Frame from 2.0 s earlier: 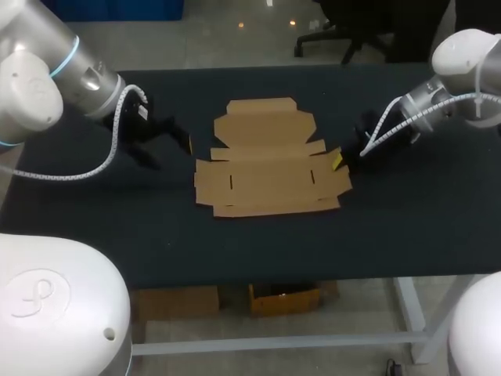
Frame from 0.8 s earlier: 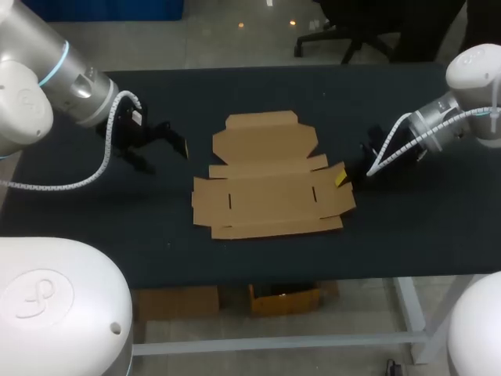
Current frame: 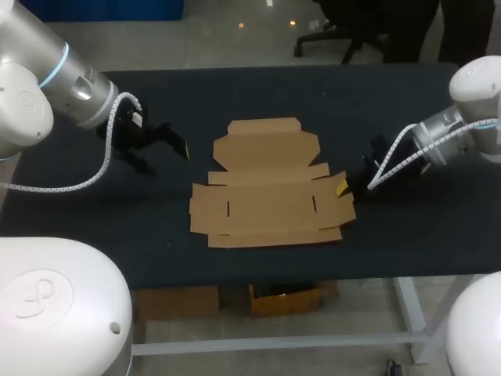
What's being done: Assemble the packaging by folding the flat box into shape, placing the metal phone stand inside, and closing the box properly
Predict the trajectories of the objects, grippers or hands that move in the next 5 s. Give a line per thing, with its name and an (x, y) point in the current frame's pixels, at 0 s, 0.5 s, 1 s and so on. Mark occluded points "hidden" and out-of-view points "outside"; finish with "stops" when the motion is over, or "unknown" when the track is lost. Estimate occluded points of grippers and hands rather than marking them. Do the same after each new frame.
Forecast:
robot's left gripper: (167, 161) (169, 161) (170, 162) (170, 161) (169, 155) (167, 153) (169, 157) (171, 160) (172, 160) (180, 167) (185, 167)
robot's right gripper: (344, 194) (344, 197) (345, 199) (349, 193) (367, 175) (368, 158) (358, 152) (358, 154) (358, 157) (352, 163) (352, 170)

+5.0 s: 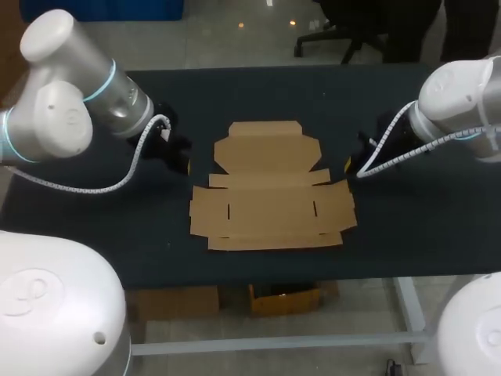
robot's left gripper: (185, 167) (186, 168) (188, 167) (193, 169) (194, 174) (197, 173) (198, 174) (200, 176) (204, 178) (207, 178) (208, 177)
robot's right gripper: (352, 170) (351, 174) (349, 172) (347, 172) (344, 170) (338, 173) (336, 174) (334, 176) stops

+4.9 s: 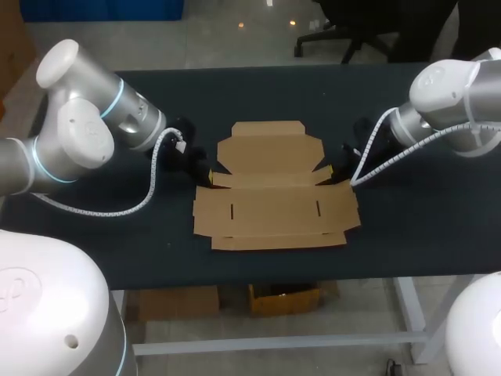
robot's left gripper: (208, 177) (208, 178) (208, 175) (211, 176) (216, 176) (219, 176) (223, 173) (225, 173) (228, 174) (231, 174) (234, 174)
robot's right gripper: (332, 178) (332, 178) (330, 177) (330, 177) (329, 176) (329, 177) (328, 175) (326, 176) (325, 177) (323, 176) (319, 174)

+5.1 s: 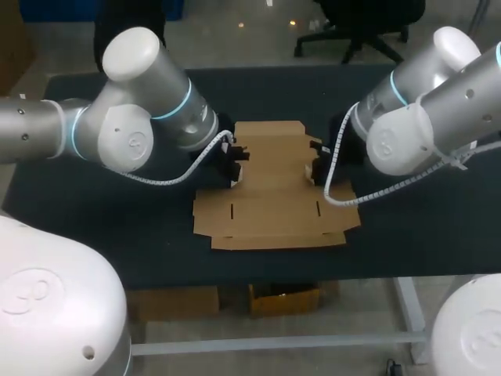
robot's left gripper: (235, 174) (237, 174) (238, 175) (236, 175) (234, 173) (223, 170) (215, 169) (201, 165) (188, 173) (175, 180) (174, 180)
robot's right gripper: (318, 174) (313, 175) (312, 176) (311, 177) (317, 174) (329, 176) (342, 176) (357, 176) (372, 182) (386, 191) (387, 189)

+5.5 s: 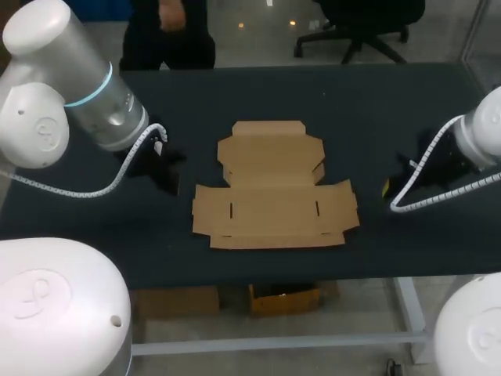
robot's left gripper: (173, 187) (172, 206) (177, 224) (179, 229) (180, 228) (185, 236) (186, 242) (191, 243) (193, 243) stops
robot's right gripper: (391, 194) (400, 217) (394, 230) (387, 235) (386, 236) (377, 240) (367, 242) (361, 244) (357, 243) (353, 242) (351, 242)

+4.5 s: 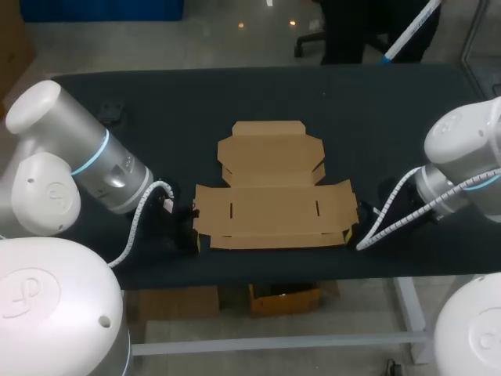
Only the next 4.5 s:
robot's left gripper: (194, 244) (193, 246) (199, 246) (202, 245) (205, 243) (206, 242) (206, 244) (208, 243) (211, 240) (214, 240)
robot's right gripper: (353, 242) (351, 242) (350, 242) (349, 241) (348, 240) (348, 241) (347, 238) (345, 237) stops

